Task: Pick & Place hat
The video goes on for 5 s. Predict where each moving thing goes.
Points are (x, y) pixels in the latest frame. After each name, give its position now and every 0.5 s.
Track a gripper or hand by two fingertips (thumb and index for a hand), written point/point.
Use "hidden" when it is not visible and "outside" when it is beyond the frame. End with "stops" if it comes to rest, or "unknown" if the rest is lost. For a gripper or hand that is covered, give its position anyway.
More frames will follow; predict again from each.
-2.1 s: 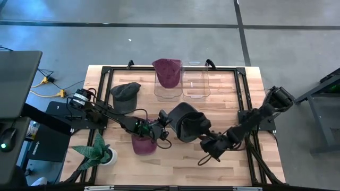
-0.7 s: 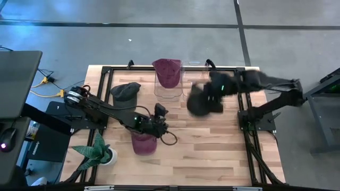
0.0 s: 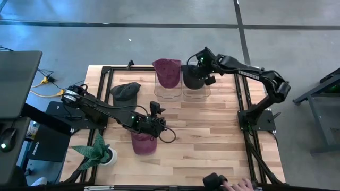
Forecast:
maroon baseball cap: (144, 136) (144, 136) (144, 136) (144, 136) (144, 136) (144, 136) (146, 137) (148, 140) (148, 141) (152, 136) (159, 122)
hand on the right: (221, 187)/(224, 182) (224, 184)/(227, 175) (226, 185)/(229, 173) outside outside outside outside outside outside outside outside
robot's left gripper: (165, 109)/(164, 117) (165, 109)/(164, 117) (165, 109)/(164, 117) (159, 106)/(160, 113) (140, 114)/(142, 122) (135, 124)/(139, 131) (144, 121)/(146, 125) (162, 122)/(162, 122) (150, 122)/(151, 127) (151, 125)/(152, 128) (161, 109)/(161, 109)
robot's right gripper: (199, 70)/(199, 69) (200, 60)/(199, 58) (200, 63)/(200, 59) (195, 73)/(198, 67) (184, 123)/(183, 117) (193, 133)/(193, 127) (193, 134)/(193, 127) (190, 136)/(189, 129) (190, 136)/(189, 130) stops

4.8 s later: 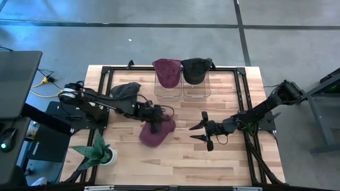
maroon baseball cap: (157, 131) (162, 109) (168, 110) (171, 110) (171, 123) (175, 126) (174, 122) (174, 121) (175, 119) (177, 117) (178, 117)
robot's left gripper: (160, 118)/(160, 119) (161, 104)/(161, 104) (165, 104)/(165, 104) (166, 106)/(166, 106) (157, 114)/(156, 122) (169, 122)/(168, 125) (164, 123)/(164, 123) (165, 122)/(165, 122) (164, 106)/(164, 106) (169, 118)/(169, 118) (166, 122)/(166, 122)
robot's right gripper: (190, 136)/(189, 130) (187, 136)/(186, 131) (172, 133)/(172, 124) (169, 125)/(169, 124) (180, 123)/(180, 123) (184, 119)/(184, 119) (184, 117)/(184, 117) (184, 118)/(184, 117) (187, 115)/(187, 115) (187, 110)/(187, 110) (188, 109)/(188, 109)

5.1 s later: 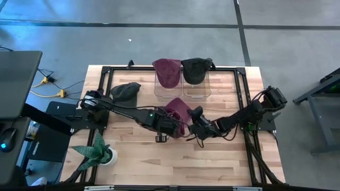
robot's left gripper: (165, 123)/(165, 123) (163, 126)/(163, 126) (175, 125)/(175, 125) (172, 129)/(172, 129) (176, 125)/(176, 125) (177, 137)/(177, 137) (174, 125)/(174, 125) (168, 100)/(168, 100) (173, 111)/(173, 111) (165, 125)/(163, 129) (168, 126)/(163, 136)
robot's right gripper: (188, 110)/(187, 110) (190, 111)/(190, 111) (190, 112)/(190, 112) (191, 112)/(191, 112) (193, 114)/(193, 113) (194, 112)/(194, 112) (193, 112)/(193, 112) (193, 113)/(193, 113) (191, 117)/(191, 117) (189, 120)/(189, 120) (189, 120)/(189, 120)

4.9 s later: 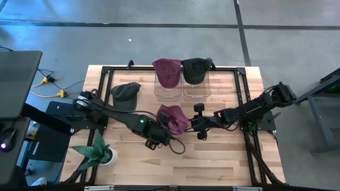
maroon baseball cap: (174, 119) (171, 122) (169, 125) (169, 104) (170, 83) (169, 82) stops
dark grey baseball cap: (125, 98) (125, 98) (125, 98) (125, 98) (125, 98) (125, 98) (125, 98) (125, 98) (125, 98) (129, 102) (149, 124)
robot's left gripper: (166, 125)/(161, 135) (170, 132)/(169, 134) (169, 134)/(169, 134) (164, 131)/(164, 131) (164, 81)/(164, 82) (163, 68)/(163, 69) (167, 74)/(167, 74) (163, 63)/(165, 70) (143, 73)/(145, 81) (120, 85)/(124, 89) (146, 116)/(147, 118)
robot's right gripper: (189, 120)/(189, 120) (189, 122)/(189, 122) (184, 130)/(184, 129) (190, 146)/(189, 141) (192, 147)/(191, 141) (191, 146)/(191, 140) (191, 146)/(190, 140) (191, 146)/(190, 140) (190, 144)/(190, 139) (189, 145)/(188, 139) (190, 149)/(189, 143)

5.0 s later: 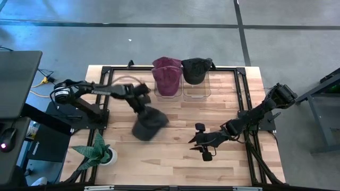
dark grey baseball cap: (149, 124) (156, 133) (154, 135) (155, 136) (177, 144) (188, 148) (189, 145) (189, 140) (190, 136) (188, 141) (186, 146)
robot's left gripper: (146, 116)/(147, 118) (167, 131)/(167, 133) (155, 113)/(156, 116) (156, 112)/(157, 116) (169, 118)/(168, 122) (182, 132)/(179, 141) (184, 143)/(179, 149) (184, 131)/(181, 137) (188, 125)/(186, 131) (184, 138)/(183, 141) (181, 140)/(181, 140)
robot's right gripper: (190, 149)/(189, 143) (186, 140)/(187, 134) (171, 133)/(173, 128) (167, 135)/(167, 135) (183, 138)/(183, 138) (189, 138)/(189, 138) (192, 132)/(192, 132) (195, 129)/(195, 129) (195, 131)/(195, 130) (196, 134)/(196, 133) (203, 154)/(201, 149)

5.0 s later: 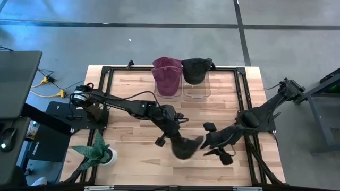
dark grey baseball cap: (186, 146) (180, 141) (180, 142) (181, 144) (185, 146) (192, 150) (188, 152) (181, 153) stops
robot's left gripper: (181, 140)/(181, 140) (182, 139)/(182, 139) (182, 139)/(182, 139) (181, 141)/(181, 141) (185, 143)/(181, 148) (185, 150)/(181, 154) (180, 155)/(180, 155) (183, 153)/(183, 153) stops
robot's right gripper: (203, 154)/(201, 149) (197, 142)/(195, 129) (193, 140)/(187, 129) (198, 145)/(195, 142) (196, 143)/(196, 143) (205, 146)/(205, 146) (209, 152)/(208, 151) (202, 145)/(198, 135) (194, 154)/(190, 142) (191, 154)/(189, 147) (194, 156)/(194, 155)

